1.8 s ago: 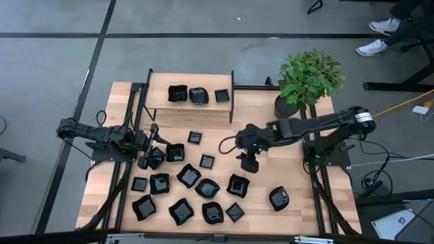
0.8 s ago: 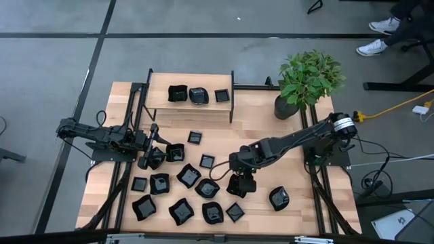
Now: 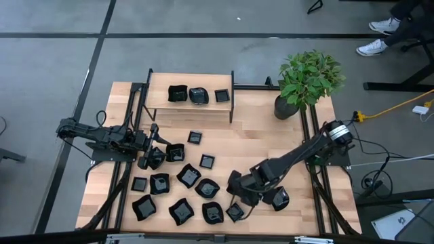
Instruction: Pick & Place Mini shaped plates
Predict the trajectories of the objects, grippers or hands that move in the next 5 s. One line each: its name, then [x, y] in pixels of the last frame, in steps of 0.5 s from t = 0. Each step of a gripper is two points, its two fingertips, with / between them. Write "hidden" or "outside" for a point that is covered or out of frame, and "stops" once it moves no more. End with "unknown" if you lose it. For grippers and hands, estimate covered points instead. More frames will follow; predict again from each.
black wavy square bowl: [237, 186] [237, 186] [235, 183] [227, 172] [215, 146] [208, 122] [200, 106] [192, 96] [184, 88] [180, 88] [179, 89]
robot's right gripper: [247, 196]/[238, 192] [247, 193]/[239, 189] [242, 186]/[240, 185] [234, 178]/[233, 178] [221, 155]/[221, 155] [209, 126]/[209, 126] [199, 116]/[199, 116] [190, 104]/[190, 103] [186, 95]/[186, 95] [182, 94]/[182, 94] [182, 95]/[183, 93]

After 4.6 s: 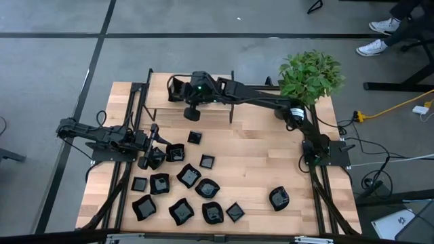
robot's right gripper: [181, 95]/[181, 95] [183, 92]/[184, 90] [182, 100]/[184, 91] [185, 111]/[187, 100] [188, 124]/[189, 113] [199, 150]/[197, 138] [206, 160]/[202, 149] [212, 173]/[204, 164] [215, 169]/[207, 163] [214, 164]/[207, 157] [213, 165]/[208, 160]

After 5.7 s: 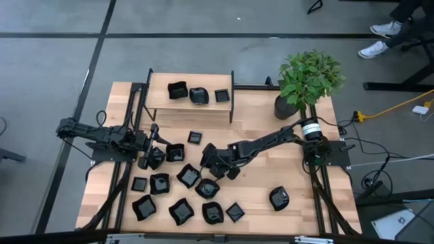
small black square plate: [207, 161] hidden hidden hidden [197, 150] [194, 145] [198, 131] [205, 110] [214, 96] [218, 93] [220, 93]
robot's right gripper: [211, 165]/[210, 163] [213, 162]/[213, 162] [212, 162]/[212, 162] [204, 159]/[204, 159] [199, 157]/[199, 157] [195, 152]/[195, 152] [197, 139]/[197, 139] [202, 115]/[202, 115] [216, 101]/[216, 101] [219, 99]/[219, 98] [222, 98]/[222, 97]

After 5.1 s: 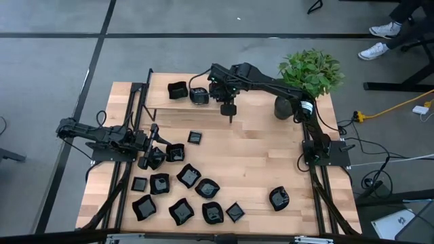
robot's right gripper: [222, 97]/[222, 97] [221, 100]/[221, 96] [221, 102]/[221, 95] [215, 116]/[215, 109] [218, 138]/[217, 131] [230, 156]/[227, 148] [242, 168]/[238, 161] [266, 182]/[260, 176] [273, 190]/[268, 184] [274, 197]/[269, 191] [274, 197]/[269, 191]

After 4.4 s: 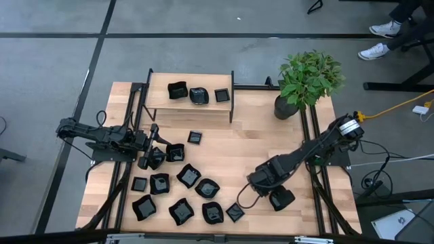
black rounded wavy bowl: [279, 199] [279, 199] [279, 199] [279, 200] [279, 200] [276, 197] [271, 192] [267, 188] [251, 180] [233, 172] [221, 157]
robot's right gripper: [273, 196]/[269, 191] [274, 197]/[269, 191] [273, 197]/[269, 192] [272, 196]/[270, 193] [271, 194]/[271, 194] [275, 189]/[275, 189] [275, 184]/[275, 184] [265, 179]/[265, 179] [246, 169]/[246, 169] [232, 161]/[232, 161] [224, 146]/[224, 146]

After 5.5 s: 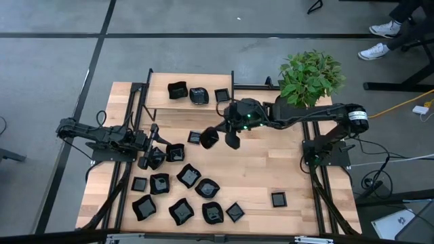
black rounded wavy bowl: [209, 138] [199, 106] [199, 93] stops
robot's right gripper: [214, 128]/[214, 128] [207, 99]/[207, 99] [208, 86]/[208, 86] [209, 87]/[209, 87] [209, 87]/[211, 86] [205, 96]/[209, 93] [208, 111]/[211, 108] [220, 128]/[223, 122] [228, 144]/[229, 138] [240, 158]/[240, 151] [256, 165]/[255, 158]

